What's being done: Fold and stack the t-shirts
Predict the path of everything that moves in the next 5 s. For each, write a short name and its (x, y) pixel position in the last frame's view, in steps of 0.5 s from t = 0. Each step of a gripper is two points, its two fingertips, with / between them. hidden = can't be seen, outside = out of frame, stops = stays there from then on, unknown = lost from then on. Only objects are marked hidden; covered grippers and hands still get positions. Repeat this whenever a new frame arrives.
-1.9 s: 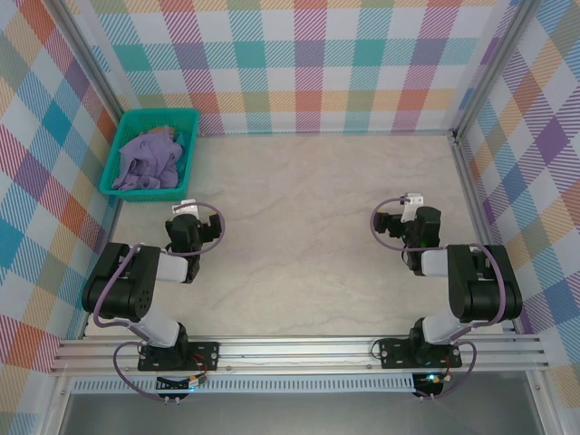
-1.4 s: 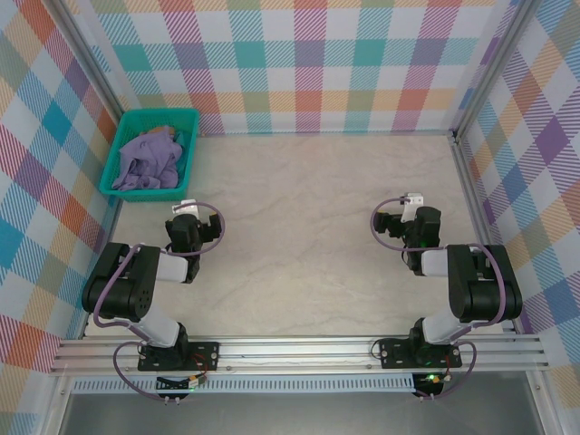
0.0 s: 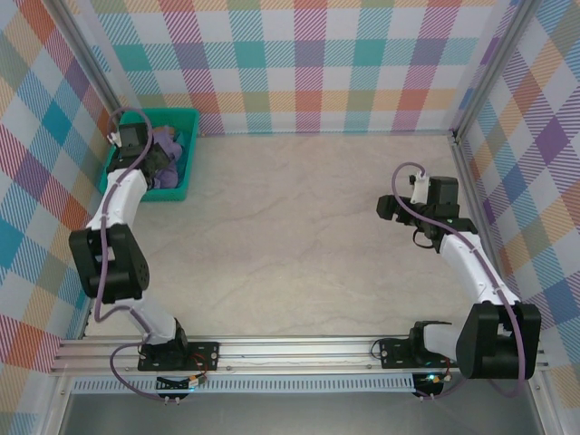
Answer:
purple t-shirt: (149, 162) (150, 162) (155, 162) (168, 163) (180, 164) (207, 189) (239, 211) (248, 217) (248, 217) (248, 217) (259, 225)
robot's left gripper: (133, 170)/(155, 157) (138, 167)/(158, 156) (151, 166)/(152, 165) (139, 135)/(139, 135) (176, 112)/(176, 112) (247, 176)/(248, 176) (307, 234)/(334, 229) (297, 208)/(328, 207) (229, 210)/(263, 205) (225, 218)/(257, 214) (229, 219)/(258, 216)
robot's right gripper: (382, 204)/(408, 207) (380, 208)/(405, 212) (381, 212)/(403, 215) (384, 209)/(405, 213) (385, 207)/(406, 211) (385, 209)/(407, 213) (385, 210)/(409, 215) (363, 219)/(382, 225) (305, 250)/(324, 256) (303, 247)/(307, 249) (335, 242)/(336, 242)

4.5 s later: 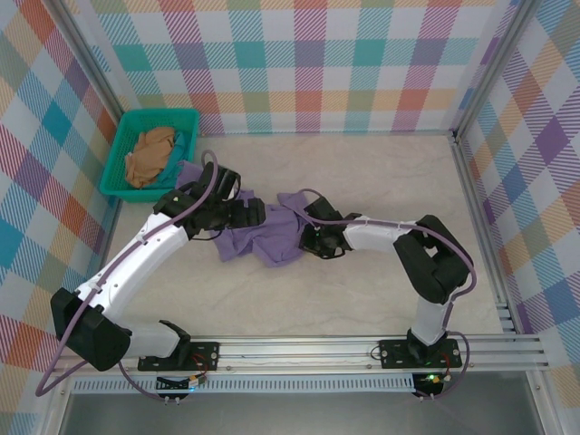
purple t-shirt: (248, 217) (259, 225) (315, 231) (317, 228) (317, 227) (318, 227) (319, 229) (323, 236) (327, 243) stops
robot's left gripper: (225, 218)/(257, 214) (229, 219)/(258, 216) (234, 226)/(261, 223) (236, 230)/(261, 228) (239, 213)/(261, 210) (256, 210)/(256, 210) (278, 215)/(278, 215) (327, 292)/(327, 292) (335, 290)/(360, 298) (250, 207)/(266, 204) (233, 206)/(242, 202)
robot's right gripper: (303, 247)/(307, 248) (334, 242)/(335, 242) (398, 215)/(398, 215) (390, 197)/(404, 197) (380, 235)/(393, 238) (379, 240)/(391, 242) (380, 239)/(392, 242) (382, 234)/(394, 238) (383, 243)/(397, 246) (370, 244)/(382, 248) (365, 244)/(375, 248)

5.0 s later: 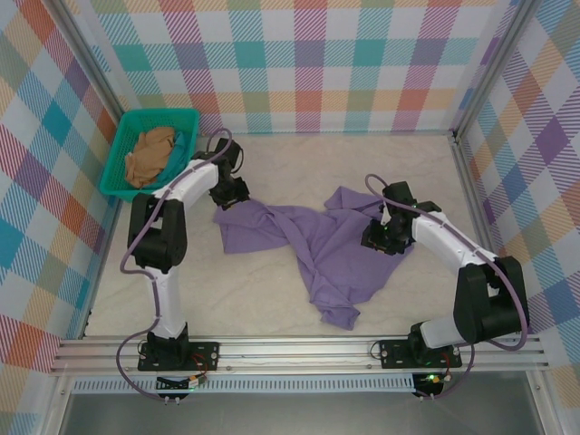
robot's left gripper: (233, 206)/(242, 202) (228, 195)/(239, 190) (225, 203)/(236, 199) (231, 196)/(231, 196) (228, 157)/(228, 157) (237, 225)/(237, 225) (279, 292)/(279, 292) (277, 297)/(302, 298) (241, 239)/(247, 238) (233, 237)/(233, 237) (236, 220)/(236, 220)
robot's right gripper: (365, 244)/(375, 248) (363, 246)/(373, 250) (362, 246)/(371, 250) (361, 246)/(370, 249) (357, 244)/(365, 248) (360, 224)/(368, 227) (365, 223)/(373, 227) (365, 224)/(373, 227) (364, 231)/(372, 235) (365, 236)/(373, 240) (387, 236)/(395, 241)

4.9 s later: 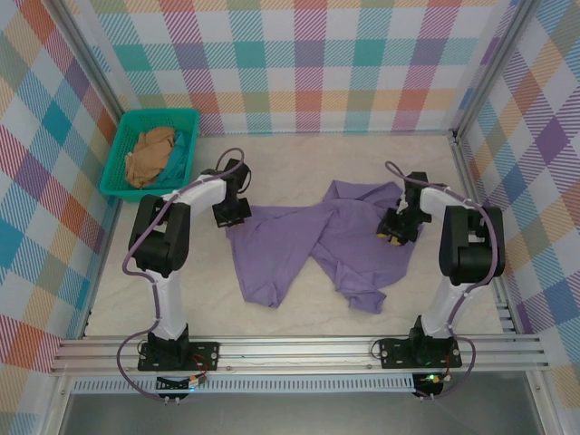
purple t-shirt: (328, 242) (330, 234) (328, 226) (327, 222) (327, 222) (328, 223) (331, 229) (330, 235) stops
robot's left gripper: (236, 224)/(236, 224) (236, 201)/(237, 201) (236, 186)/(237, 186) (219, 176)/(228, 173) (228, 211)/(237, 207) (242, 222)/(248, 219) (240, 221)/(245, 219) (232, 224)/(241, 221) (240, 239)/(256, 236) (243, 249)/(257, 246) (244, 251)/(258, 247)
robot's right gripper: (381, 237)/(390, 241) (391, 233)/(401, 238) (401, 215)/(411, 219) (387, 215)/(400, 219) (348, 244)/(360, 245) (348, 253)/(349, 253) (357, 277)/(357, 277) (355, 294)/(361, 295) (357, 233)/(369, 235) (365, 180)/(375, 182) (357, 183)/(367, 186)

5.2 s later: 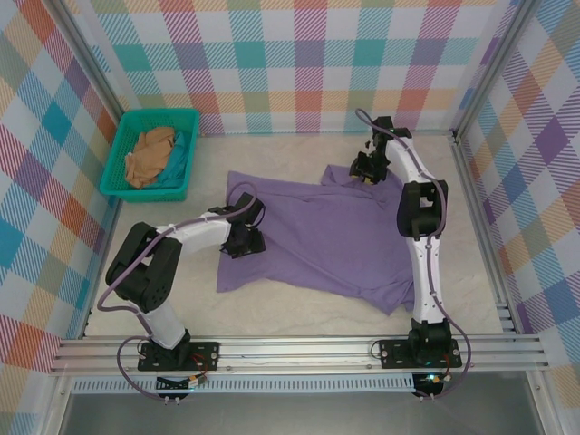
robot's left gripper: (244, 253)/(258, 250) (237, 269)/(252, 265) (234, 272)/(249, 268) (230, 274)/(246, 270) (228, 265)/(244, 263) (286, 227)/(301, 227) (303, 224)/(316, 224) (303, 227)/(316, 227) (304, 227)/(317, 226) (306, 229)/(319, 228) (311, 235)/(323, 235)
robot's right gripper: (353, 178)/(363, 182) (361, 163)/(368, 171) (381, 160)/(387, 169) (404, 163)/(411, 171) (386, 164)/(392, 167) (380, 177)/(381, 177) (375, 197)/(377, 198) (376, 174)/(383, 178) (372, 184)/(381, 190) (372, 178)/(377, 183) (377, 163)/(378, 163)

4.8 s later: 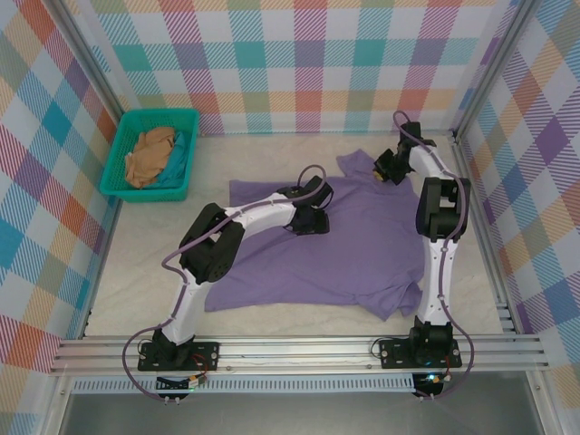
purple t-shirt: (328, 238) (328, 238) (327, 239) (325, 238) (324, 226) (323, 218) (322, 214) (322, 210) stops
robot's left gripper: (310, 232)/(323, 231) (307, 242)/(319, 241) (304, 243)/(319, 242) (272, 224)/(293, 223) (245, 213)/(262, 210) (246, 186)/(262, 181) (244, 188)/(265, 181) (243, 213)/(266, 206) (252, 225)/(275, 220) stops
robot's right gripper: (375, 174)/(376, 175) (387, 147)/(387, 147) (402, 153)/(406, 160) (378, 187)/(384, 192) (371, 216)/(378, 221) (369, 182)/(376, 187) (377, 189)/(386, 194) (379, 258)/(388, 263) (379, 278)/(387, 284) (381, 279)/(385, 282) (375, 277)/(375, 277)

